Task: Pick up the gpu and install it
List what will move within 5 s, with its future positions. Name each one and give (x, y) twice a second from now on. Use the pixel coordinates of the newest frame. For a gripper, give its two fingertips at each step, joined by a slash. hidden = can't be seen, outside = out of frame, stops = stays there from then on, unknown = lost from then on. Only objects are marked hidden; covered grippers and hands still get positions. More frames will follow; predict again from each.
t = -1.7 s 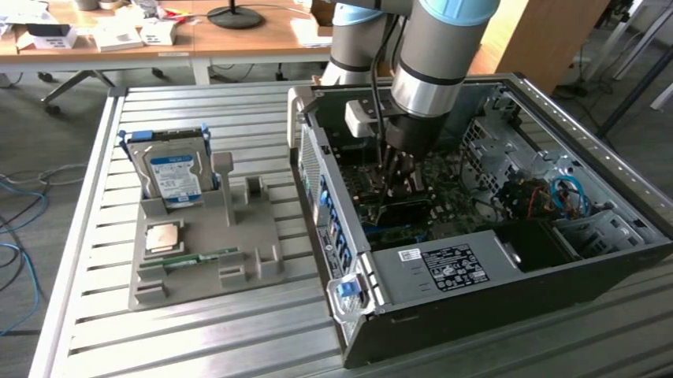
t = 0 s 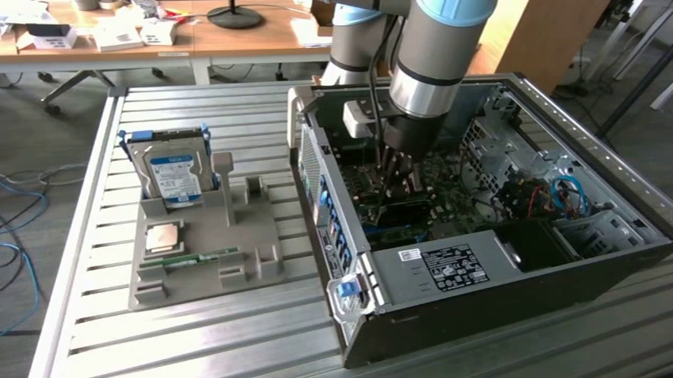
gripper: (388, 200)/(388, 201) (387, 200)/(387, 201) (387, 201)/(387, 201) (387, 201)/(387, 201) (387, 201)/(387, 201) (387, 201)/(387, 201) (387, 201)/(387, 201) (388, 198)/(388, 198) (389, 192)/(389, 192) (391, 186)/(391, 186) (392, 182)/(392, 182)

